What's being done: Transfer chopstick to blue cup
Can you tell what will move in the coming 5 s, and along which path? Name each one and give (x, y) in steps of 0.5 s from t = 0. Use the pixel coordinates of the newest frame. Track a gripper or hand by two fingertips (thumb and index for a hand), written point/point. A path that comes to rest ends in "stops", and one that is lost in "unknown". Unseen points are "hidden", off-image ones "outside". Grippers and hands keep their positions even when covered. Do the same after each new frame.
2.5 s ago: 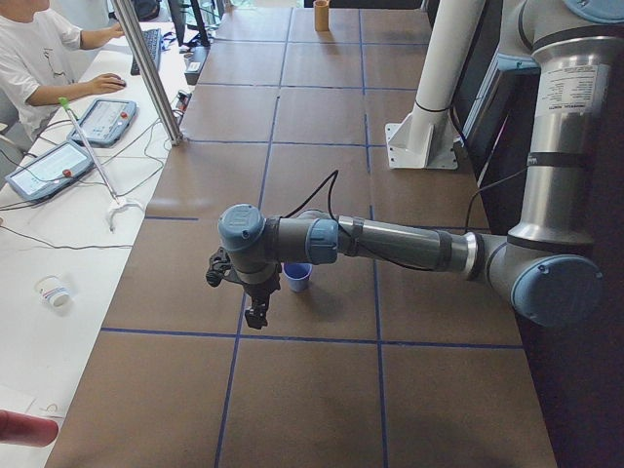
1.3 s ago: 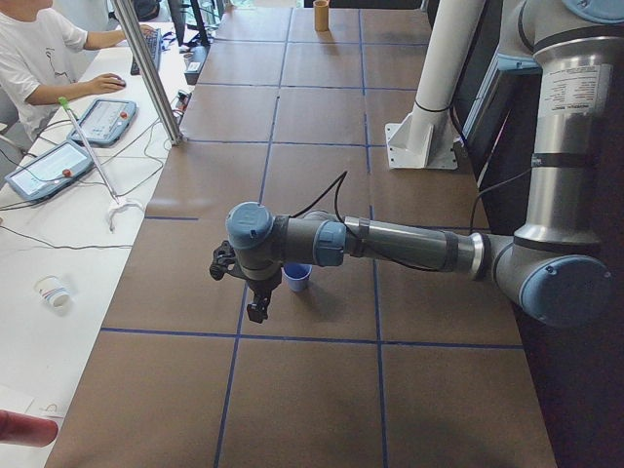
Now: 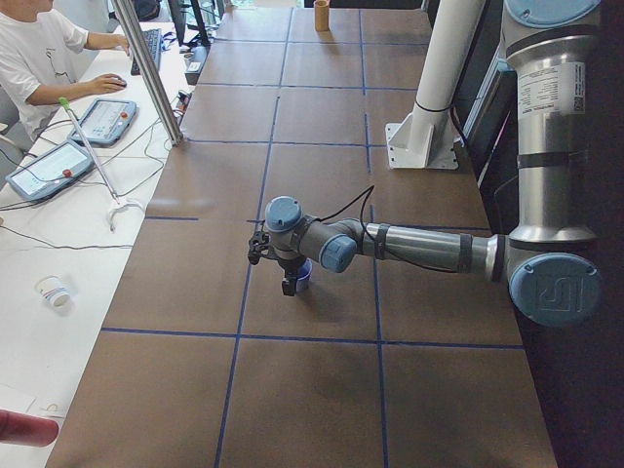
blue cup: (297, 275) (297, 275) (297, 258) (297, 205) (299, 156) (313, 133) (317, 129) stops
left gripper: (289, 295)/(293, 289) (290, 298)/(294, 291) (292, 280)/(295, 273) (294, 219)/(296, 214) (298, 162)/(299, 158) (314, 137)/(314, 133) (319, 132)/(319, 128) (320, 135)/(320, 131) (314, 131)/(315, 128) (309, 127)/(311, 124) (306, 126)/(309, 123)
hand on the left: (117, 89)/(126, 84) (117, 89)/(126, 84) (117, 89)/(126, 84) (117, 89)/(126, 84) (117, 89)/(126, 84) (117, 89)/(126, 84) (109, 85)/(118, 77) (98, 80)/(107, 67) outside outside outside

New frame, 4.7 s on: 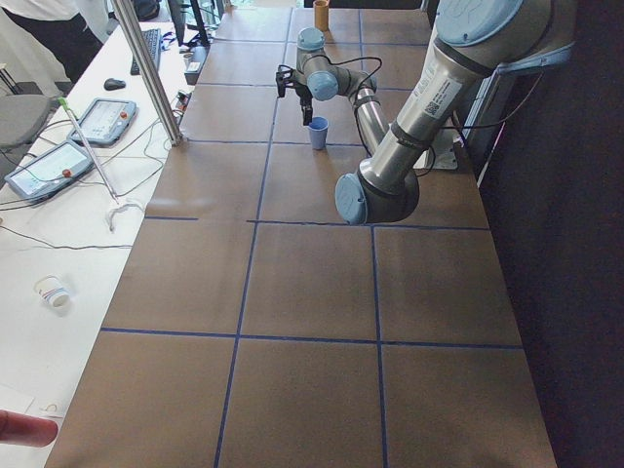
pink chopstick: hidden hidden hidden hidden hidden hidden hidden hidden (315, 70) (322, 91) (323, 105)
left gripper: (306, 125)/(309, 122) (306, 127)/(309, 124) (305, 129)/(308, 127) (304, 132)/(307, 129) (301, 134)/(304, 131) (294, 143)/(298, 140) (285, 159)/(289, 156) (275, 175)/(279, 172) (270, 184)/(274, 181) stops
right gripper: outside outside outside outside outside outside outside outside (319, 51)/(322, 49) (326, 71)/(329, 69) (326, 86)/(329, 84)

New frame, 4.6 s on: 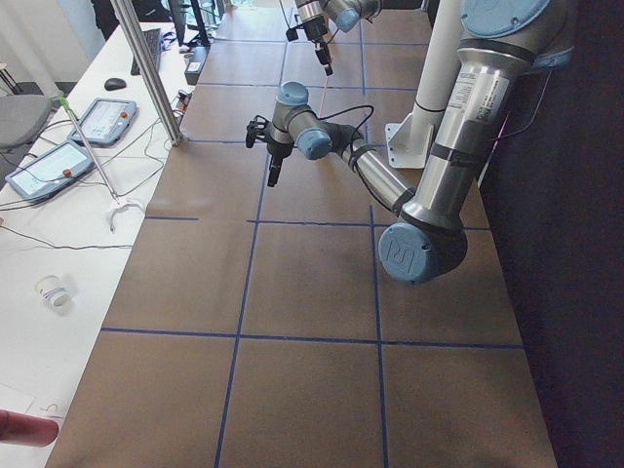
pink chopstick: (324, 96) (323, 107) (323, 118) stops
left gripper: (270, 186)/(274, 183) (271, 184)/(274, 181) (271, 182)/(275, 179) (267, 199)/(272, 198) (262, 222)/(267, 223) (258, 249)/(264, 250) (256, 281)/(263, 280) (254, 311)/(262, 309) (262, 320)/(269, 318) (270, 328)/(276, 326) (272, 328)/(278, 326)
right gripper: (328, 75)/(331, 73) (326, 89)/(329, 87) (324, 102)/(327, 100) (315, 83)/(318, 80) (304, 53)/(307, 51) (303, 33)/(306, 31) (310, 20)/(313, 19) (317, 8)/(320, 7) outside outside outside
hand on the left: outside outside (19, 32)/(15, 39) (26, 55)/(23, 63) (36, 86)/(34, 93) outside outside outside outside (10, 49)/(5, 38) (16, 49)/(16, 43)

